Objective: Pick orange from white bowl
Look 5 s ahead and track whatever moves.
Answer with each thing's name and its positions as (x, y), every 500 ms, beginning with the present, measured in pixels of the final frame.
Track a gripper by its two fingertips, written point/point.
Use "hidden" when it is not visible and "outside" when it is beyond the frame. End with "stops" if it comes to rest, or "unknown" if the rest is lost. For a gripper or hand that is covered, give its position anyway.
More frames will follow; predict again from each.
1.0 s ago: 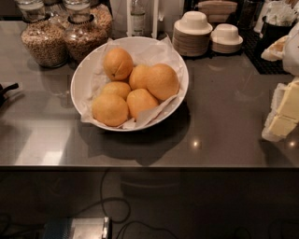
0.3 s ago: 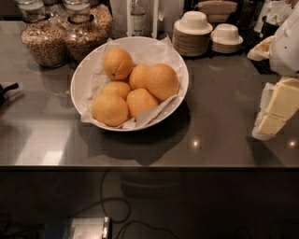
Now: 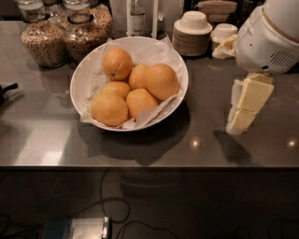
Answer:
robot gripper: (234, 132)/(215, 55) (197, 118)/(171, 46) (165, 99)/(141, 37) (159, 86)/(143, 35) (156, 81)/(144, 34) (161, 88)/(154, 41) (162, 90)/(157, 47) (161, 90)/(156, 52) (160, 90)/(156, 55) (159, 97)/(155, 59) (157, 105)/(155, 63)

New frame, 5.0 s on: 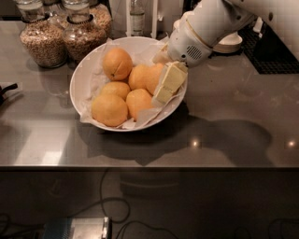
orange: (162, 82) (162, 82) (162, 82) (162, 82) (162, 82) (163, 81) (164, 80) (163, 75) (162, 66) (172, 64) (179, 74)
robot gripper: (157, 105)/(155, 63) (152, 94)/(152, 56) (152, 85)/(155, 49) (153, 92)/(155, 58) (153, 99)/(156, 67) (152, 96)/(156, 68) (152, 93)/(156, 67) (153, 93)/(156, 60) (150, 91)/(154, 45) (160, 92)/(161, 42) (167, 102)/(165, 49)

